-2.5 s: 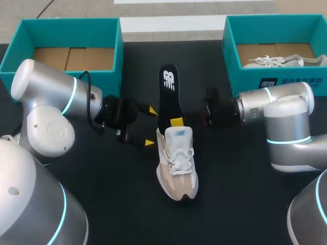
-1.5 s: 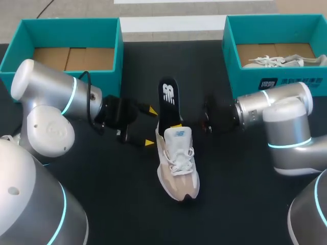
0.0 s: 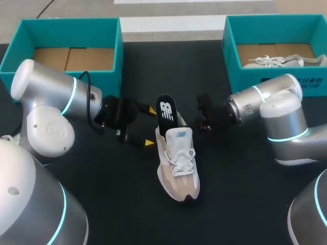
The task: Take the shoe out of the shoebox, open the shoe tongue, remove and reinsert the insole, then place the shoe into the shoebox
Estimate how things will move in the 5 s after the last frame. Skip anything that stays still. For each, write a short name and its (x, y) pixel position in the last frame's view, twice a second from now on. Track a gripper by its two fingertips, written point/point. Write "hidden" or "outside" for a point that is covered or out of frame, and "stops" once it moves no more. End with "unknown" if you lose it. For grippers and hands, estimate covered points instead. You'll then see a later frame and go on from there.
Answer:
black insole: (173, 139) (173, 139) (174, 143) (175, 146) (176, 150) (177, 154) (177, 157) stops
robot's left gripper: (155, 119)/(152, 144) (155, 119)/(152, 144) (155, 119)/(152, 144) (155, 119)/(152, 144) (155, 119)/(152, 144) (155, 119)/(152, 144) (155, 119)/(152, 144) (155, 119)/(152, 144) (155, 119)/(152, 144) (140, 104)/(134, 130) (107, 86)/(105, 113)
robot's right gripper: (170, 138)/(170, 138) (169, 128)/(169, 126) (170, 132)/(170, 132) (170, 135)/(169, 134) (172, 128)/(172, 127) (172, 141)/(172, 141) (170, 131)/(171, 129) (172, 106)/(173, 102) (187, 99)/(188, 98) (188, 102)/(188, 102) (187, 106)/(187, 106)

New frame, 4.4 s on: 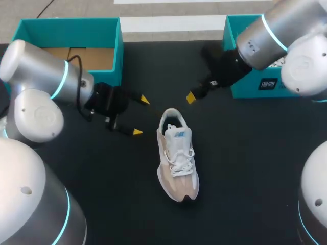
robot's left gripper: (146, 107)/(141, 133) (111, 90)/(108, 116) (98, 79)/(98, 106) (99, 79)/(100, 106) (100, 75)/(101, 102) (101, 66)/(92, 93) stops
robot's right gripper: (188, 103)/(188, 103) (188, 103)/(188, 103) (181, 122)/(181, 122) (178, 122)/(178, 122) (176, 122)/(176, 122) (172, 127)/(172, 127) (170, 130)/(170, 130) (168, 137)/(168, 137) (168, 141)/(168, 141) (170, 143)/(170, 143) (172, 131)/(172, 131)

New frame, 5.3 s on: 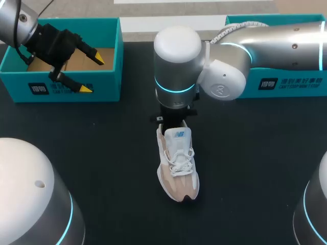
robot's right gripper: (172, 134)/(172, 134) (170, 132)/(170, 132) (170, 139)/(170, 139) (172, 129)/(172, 129) (172, 135)/(172, 135) (174, 138)/(174, 138) (173, 142)/(173, 142) (172, 141)/(172, 141) (174, 131)/(174, 131) (175, 131)/(175, 131) (172, 141)/(172, 141)

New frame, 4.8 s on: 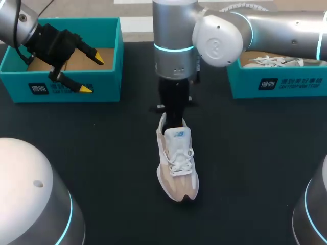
robot's right gripper: (174, 136)/(174, 136) (173, 144)/(173, 144) (169, 142)/(180, 140) (161, 144)/(188, 141) (161, 144)/(188, 141) (163, 145)/(190, 141) (162, 145)/(191, 142) (162, 143)/(193, 137) (166, 143)/(188, 140) (171, 145)/(186, 142) (175, 147)/(186, 145)

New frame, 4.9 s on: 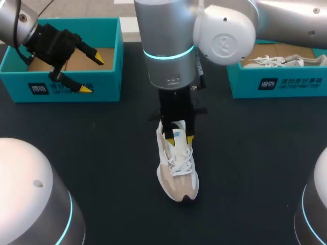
robot's right gripper: (175, 147)/(186, 145) (176, 146)/(186, 144) (175, 147)/(185, 145) (176, 146)/(182, 144) (175, 146)/(181, 144) (172, 143)/(180, 141) (176, 137)/(183, 135) (168, 130)/(177, 123) (164, 135)/(174, 111) (157, 132)/(163, 108) (160, 120)/(158, 97)

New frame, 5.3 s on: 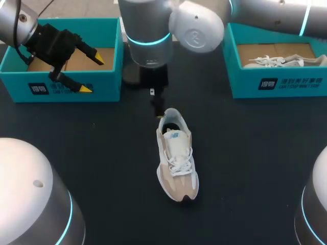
white and beige sneaker: (177, 158) (177, 158) (176, 157) (174, 156) (172, 155) (173, 139) (174, 124) (175, 111) (177, 102) (178, 98) (178, 98)
black insole: (177, 160) (177, 160) (176, 160) (174, 159) (172, 159) (173, 143) (174, 128) (175, 115) (177, 107) (178, 103) (178, 103)
robot's right gripper: (161, 118)/(160, 96) (171, 128)/(168, 106) (175, 123)/(173, 110) (173, 123)/(172, 115) (172, 121)/(172, 117) (172, 115)/(171, 112) (170, 94)/(170, 91) (168, 64)/(168, 61) (168, 54)/(167, 50) stops

